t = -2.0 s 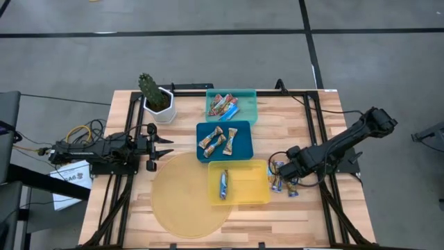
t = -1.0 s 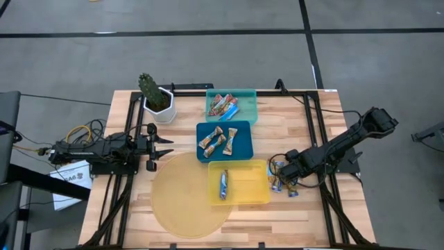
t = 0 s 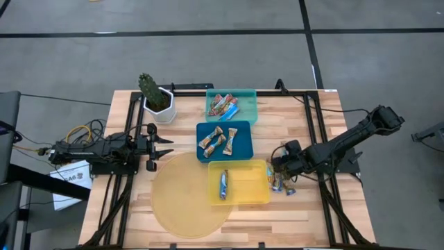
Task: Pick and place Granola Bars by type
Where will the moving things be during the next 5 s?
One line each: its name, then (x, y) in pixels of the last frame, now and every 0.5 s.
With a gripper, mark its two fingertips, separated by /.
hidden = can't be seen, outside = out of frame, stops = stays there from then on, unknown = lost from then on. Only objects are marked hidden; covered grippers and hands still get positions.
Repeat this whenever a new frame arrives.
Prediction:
brown and blue granola bar: (282, 166) (279, 151) (276, 136) (263, 128) (243, 125) (234, 127) (233, 133) (235, 137) (237, 140) stops
robot's right gripper: (283, 160)/(284, 160) (275, 141)/(277, 140) (274, 131)/(275, 131) (264, 133)/(266, 132) (243, 128)/(244, 128) (237, 127)/(239, 126) (235, 136)/(237, 135) (234, 143)/(236, 142) (234, 142)/(239, 140) (235, 138)/(241, 135) (248, 130)/(254, 127)

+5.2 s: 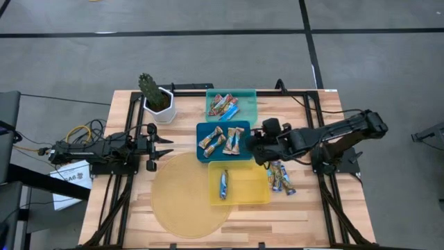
yellow plastic tray: (239, 183) (239, 183) (239, 183) (239, 183) (239, 183) (239, 183) (233, 183) (228, 184) stops
blue granola bar: (223, 185) (223, 185) (223, 185) (223, 185) (223, 185) (223, 185) (220, 185) (216, 185) stops
robot's right gripper: (255, 130)/(261, 127) (262, 135)/(269, 133) (267, 158)/(273, 156) (278, 168)/(282, 166) (274, 172)/(275, 172) (272, 175)/(272, 175) (264, 179)/(264, 179) (256, 178)/(256, 178) (259, 177)/(259, 177) (267, 173)/(267, 173) (267, 173)/(272, 170)

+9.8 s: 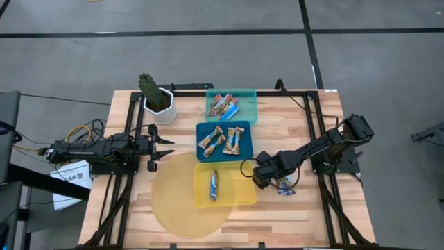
brown and blue granola bar: (271, 174) (270, 172) (266, 162) (260, 146) (256, 135) (244, 132) (232, 128) (230, 134) (231, 141) (232, 144) (233, 144)
robot's right gripper: (263, 173)/(269, 167) (265, 171)/(267, 170) (263, 164)/(264, 163) (258, 141)/(259, 140) (252, 133)/(253, 133) (230, 128)/(231, 127) (227, 126)/(228, 125) (234, 133)/(235, 133) (232, 140)/(233, 139) stops

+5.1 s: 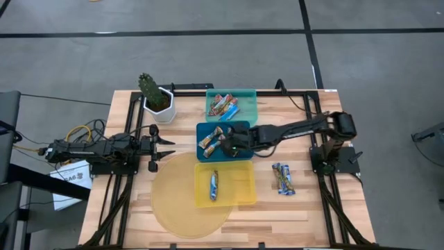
dark blue granola bar: (280, 178) (280, 178) (280, 178) (280, 178) (280, 178) (280, 178) (280, 179) (278, 178) (275, 178) (272, 176) (267, 174)
robot's right gripper: (231, 141)/(237, 138) (251, 142)/(257, 138) (259, 146)/(264, 142) (275, 169)/(280, 166) (280, 176)/(285, 173) (277, 181)/(282, 178) (277, 180)/(279, 179) (276, 180)/(276, 180) (271, 180)/(272, 180) (274, 176)/(274, 176) (271, 173)/(271, 173)

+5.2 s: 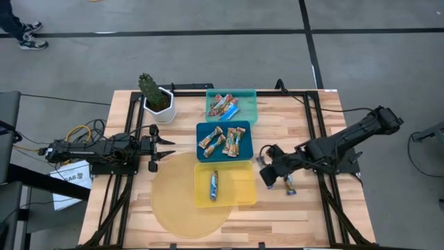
dark blue granola bar: (265, 173) (244, 176) (232, 176) (227, 174) (226, 175) (225, 177) stops
robot's right gripper: (263, 174)/(263, 174) (243, 178)/(243, 178) (230, 176)/(230, 175) (225, 175)/(226, 175) (227, 175)/(227, 175) (228, 177)/(228, 177) (226, 178)/(228, 176) (225, 176)/(229, 174) (225, 176)/(229, 173) (239, 172)/(243, 169) (258, 169)/(261, 166)

